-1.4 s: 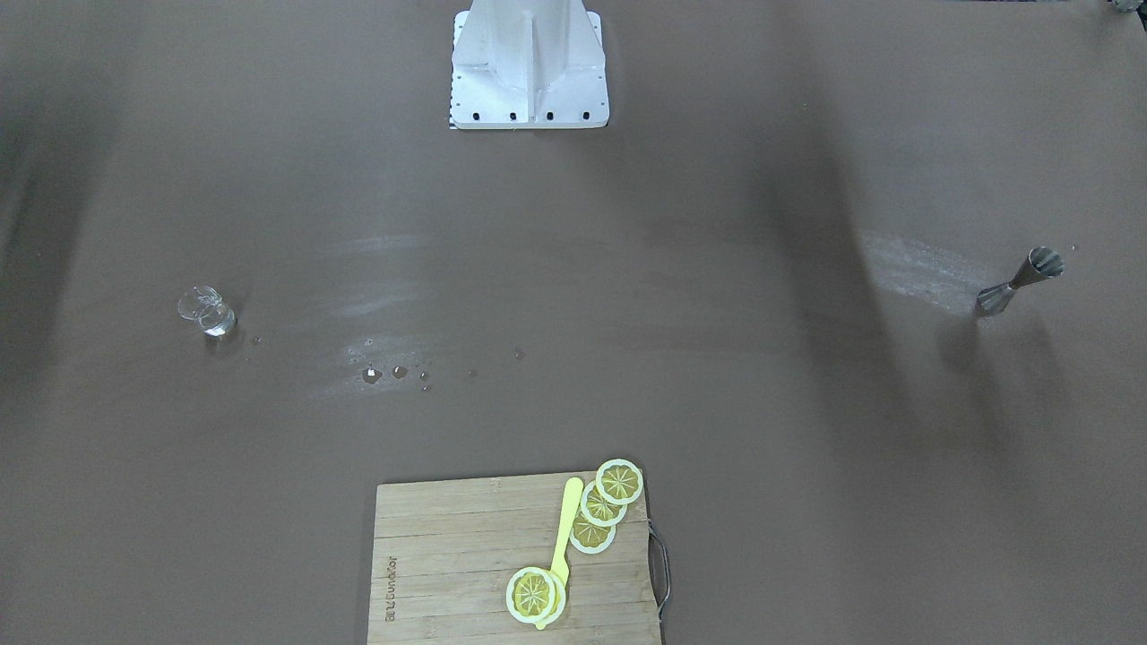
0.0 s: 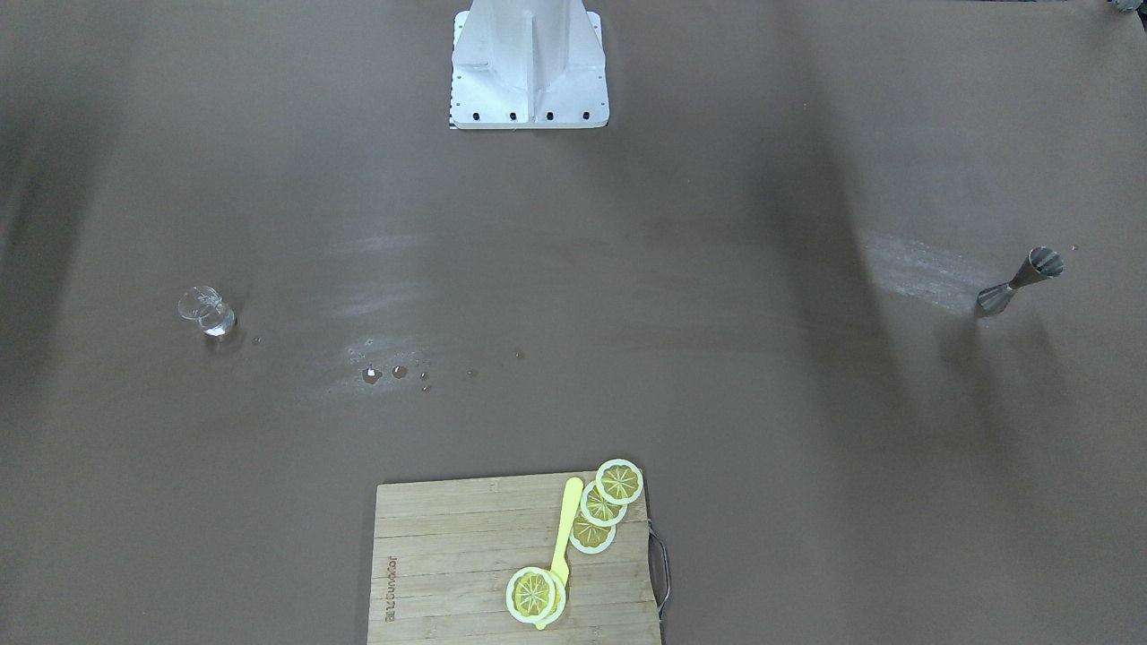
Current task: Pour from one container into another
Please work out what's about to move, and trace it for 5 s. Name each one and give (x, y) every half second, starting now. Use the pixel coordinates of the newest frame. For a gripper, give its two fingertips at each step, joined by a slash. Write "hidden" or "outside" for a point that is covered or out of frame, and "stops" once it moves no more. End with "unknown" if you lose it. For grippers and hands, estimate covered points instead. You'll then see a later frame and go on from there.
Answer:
robot's left gripper: outside outside outside outside/(1131, 117) outside/(1118, 83) outside/(1115, 81) outside/(1116, 82) outside/(1113, 87) outside/(1113, 91) (1110, 121)/(1057, 113) (1033, 136)/(984, 127)
robot's right gripper: outside outside outside outside outside outside outside outside outside outside (47, 259)/outside

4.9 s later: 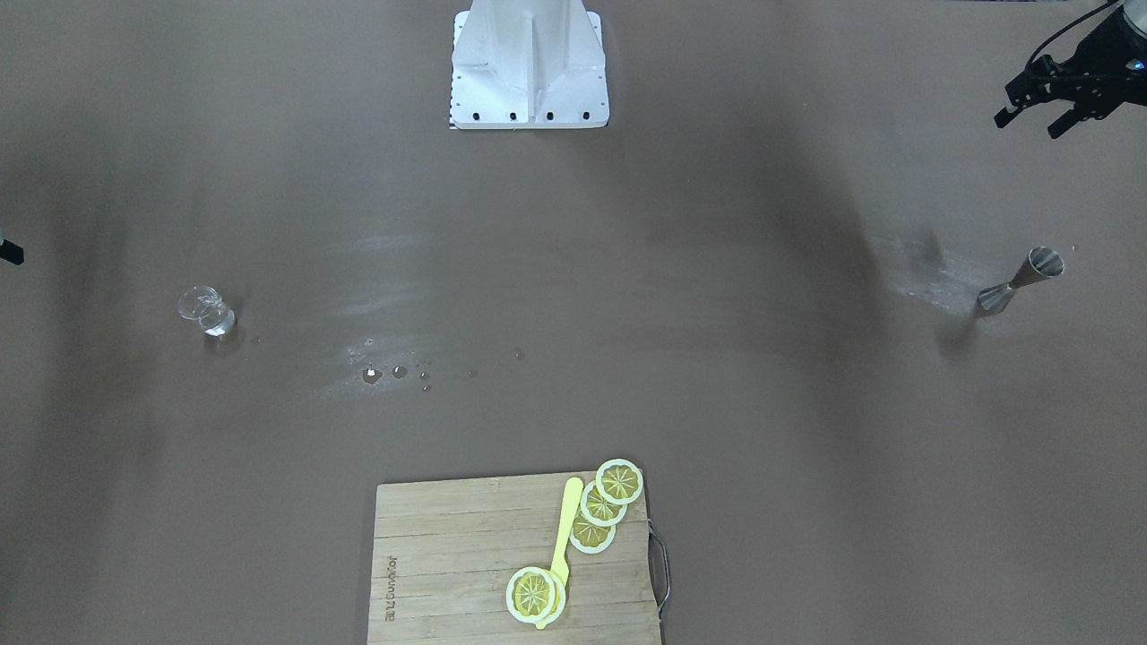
robot's left gripper: (1050, 135)/(1000, 125) (1012, 145)/(963, 135) (1019, 156)/(964, 145) (1036, 175)/(975, 168) (1064, 181)/(1001, 175) (1077, 196)/(1008, 194) (1069, 201)/(998, 201) (1060, 203)/(996, 201) (1040, 203)/(980, 199) (1033, 211)/(971, 211) (1050, 220)/(990, 221)
robot's right gripper: (30, 266)/outside (67, 261)/(14, 317) (56, 275)/(9, 337) (60, 279)/(25, 342) (99, 295)/(74, 356) (142, 285)/(128, 344) (153, 276)/(143, 334) (171, 277)/(164, 334) (189, 282)/(182, 339) (203, 291)/(198, 346) (206, 295)/(200, 350)

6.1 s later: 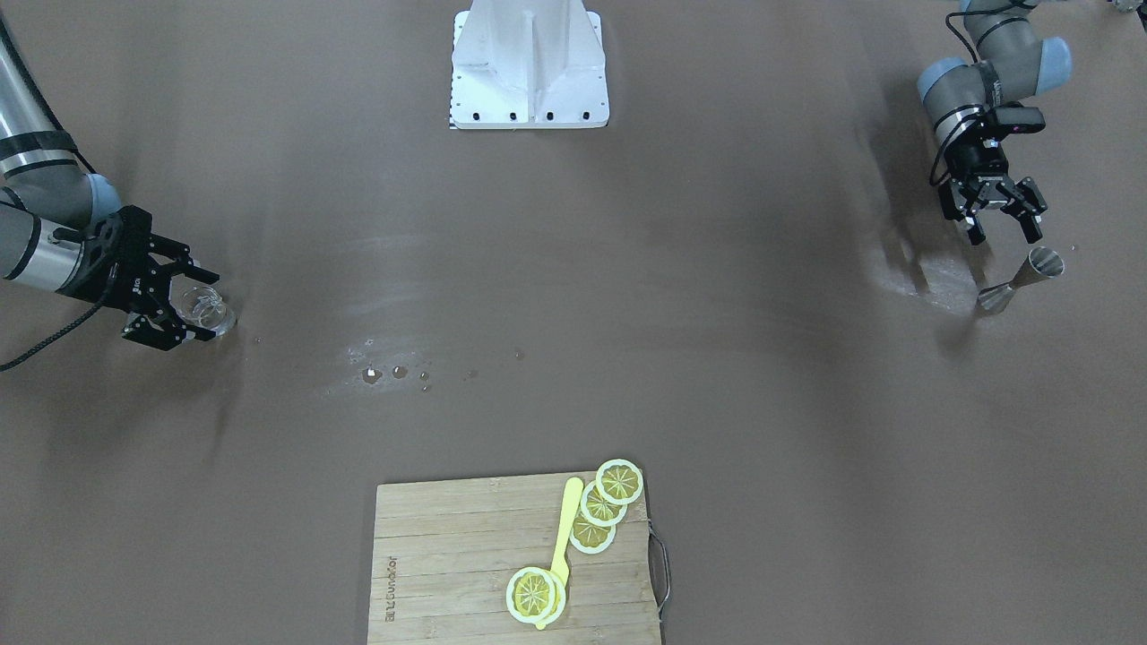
small clear glass measuring cup: (208, 312) (207, 310) (196, 313) (166, 328) (135, 342) (114, 352) (117, 347) (119, 342) (125, 328) (133, 311) (140, 295)
steel double-cone jigger: (1020, 283) (1020, 283) (1020, 283) (1020, 283) (1020, 283) (1017, 283) (1007, 280) (997, 278) (905, 283) (788, 289) (672, 296)
robot's left gripper: (1035, 241)/(982, 243) (1033, 253)/(982, 256) (1054, 259)/(1004, 266) (1048, 268)/(998, 280) (1048, 277)/(1002, 291) (1039, 287)/(1002, 298) (1027, 296)/(1016, 300) (1011, 294)/(1000, 298) (911, 308)/(898, 311) (800, 317)/(784, 320) (687, 320)/(670, 323)
robot's right gripper: (225, 282)/(223, 334) (229, 286)/(227, 329) (221, 304)/(218, 333) (178, 324)/(171, 356) (153, 339)/(141, 374) (152, 345)/(136, 385) (150, 345)/(133, 385) (158, 338)/(141, 380) (157, 318)/(137, 361) (153, 300)/(132, 344) (173, 293)/(153, 336)

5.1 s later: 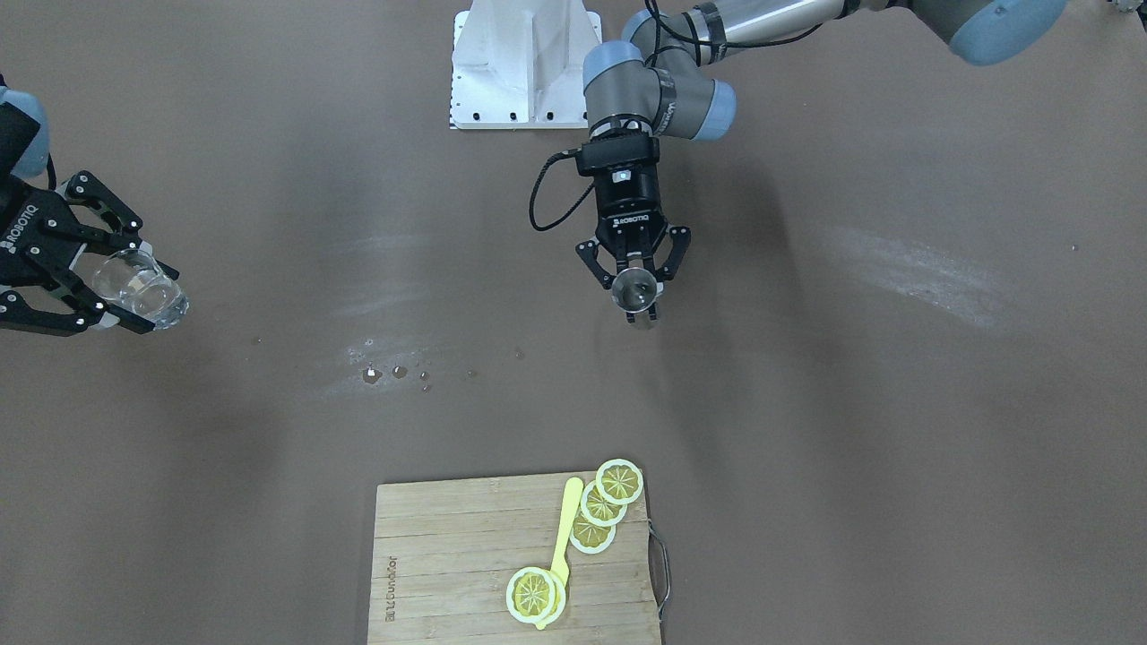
small clear glass measuring cup: (142, 290) (182, 268) (222, 246) (263, 223) (284, 243) (305, 265) (335, 262) (364, 258) (370, 259) (375, 260) (378, 262)
steel double-cone jigger: (638, 297) (594, 304) (549, 311) (504, 318) (484, 307) (466, 294) stops
robot's left gripper: (654, 321)/(636, 324) (580, 324)/(562, 325) (534, 334)/(516, 332) (512, 346)/(494, 343) (505, 345)/(487, 341) (474, 322)/(458, 317) stops
robot's right gripper: (184, 286)/(164, 330) (252, 243)/(235, 285) (274, 226)/(264, 265) (286, 226)/(277, 266) (292, 239)/(283, 279) (318, 264)/(311, 306) (342, 268)/(339, 309) (361, 254)/(363, 293) (364, 250)/(368, 288) (366, 254)/(372, 292) (383, 263)/(389, 302)

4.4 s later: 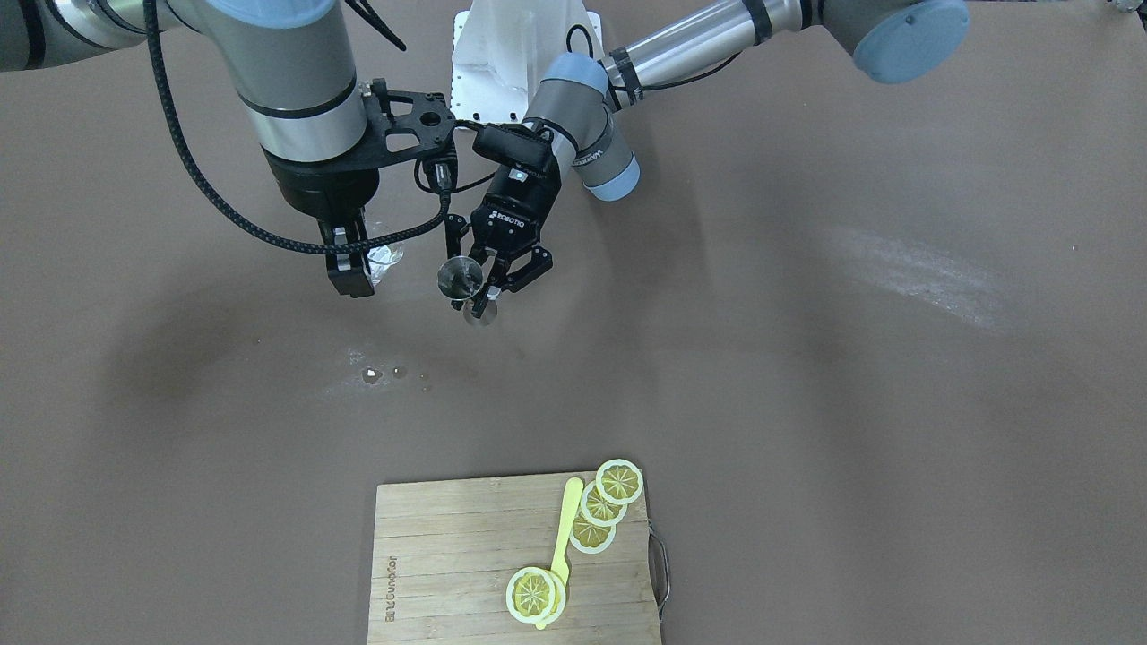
small clear glass measuring cup: (375, 260) (378, 262) (382, 264) (385, 267) (394, 275) (404, 283) (407, 278) (407, 269) (408, 270) (408, 271) (397, 273)
robot's right gripper: (365, 253)/(370, 292) (382, 262)/(388, 301) (376, 260)/(384, 299) (380, 258)/(388, 297) (387, 268)/(396, 308) (400, 275)/(411, 315) (398, 266)/(410, 305) (394, 252)/(407, 292) (398, 252)/(411, 292) (395, 256)/(408, 297) (404, 262)/(418, 302)

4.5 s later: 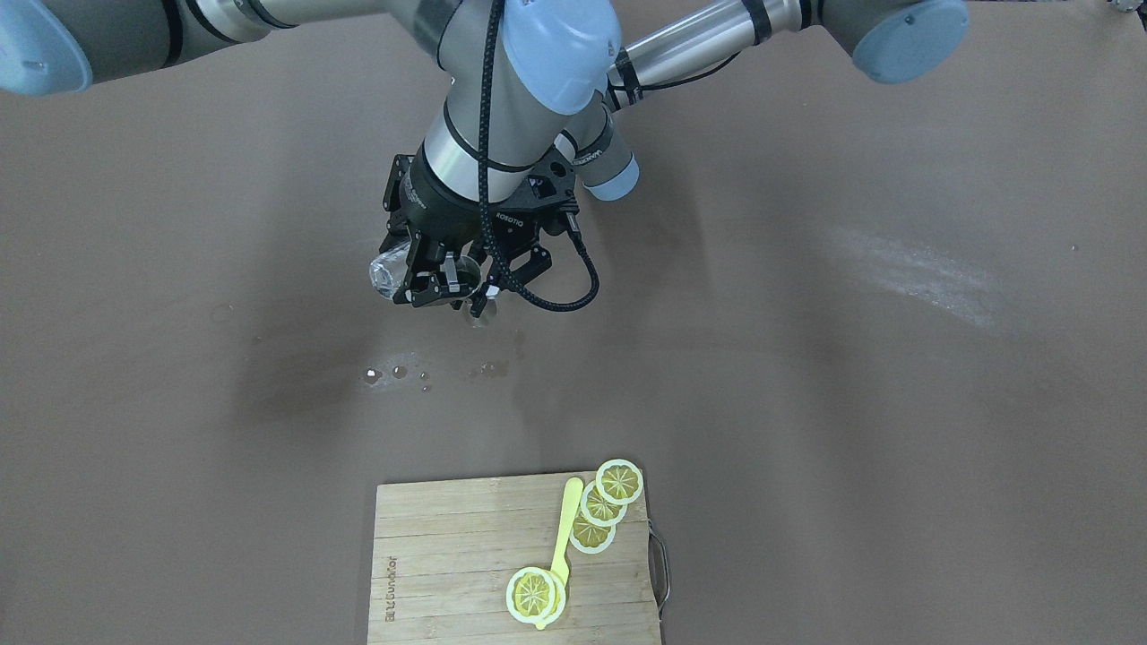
small clear glass measuring cup: (409, 271) (398, 273) (387, 275) (348, 278) (281, 282) (214, 287) (199, 303) (185, 319) (190, 322) (215, 311) (243, 302)
steel double-cone jigger: (468, 290) (468, 290) (468, 290) (470, 288) (474, 285) (479, 281) (535, 273) (593, 266) (666, 261) (756, 259) (816, 260)
robot's left gripper: (471, 317)/(455, 311) (471, 318)/(456, 311) (471, 317)/(456, 311) (472, 318)/(457, 312) (472, 317)/(457, 310) (485, 310)/(470, 305) (532, 301)/(517, 295) (594, 300)/(577, 294) (646, 289)/(628, 284) (748, 286)/(731, 281) (834, 288)/(817, 283)
robot's right gripper: (395, 256)/(408, 297) (401, 261)/(415, 302) (406, 265)/(420, 306) (326, 264)/(335, 306) (258, 273)/(262, 313) (228, 286)/(227, 324) (223, 290)/(218, 325) (205, 317)/(196, 350) (212, 327)/(201, 360) (237, 311)/(225, 342) (286, 293)/(278, 323)

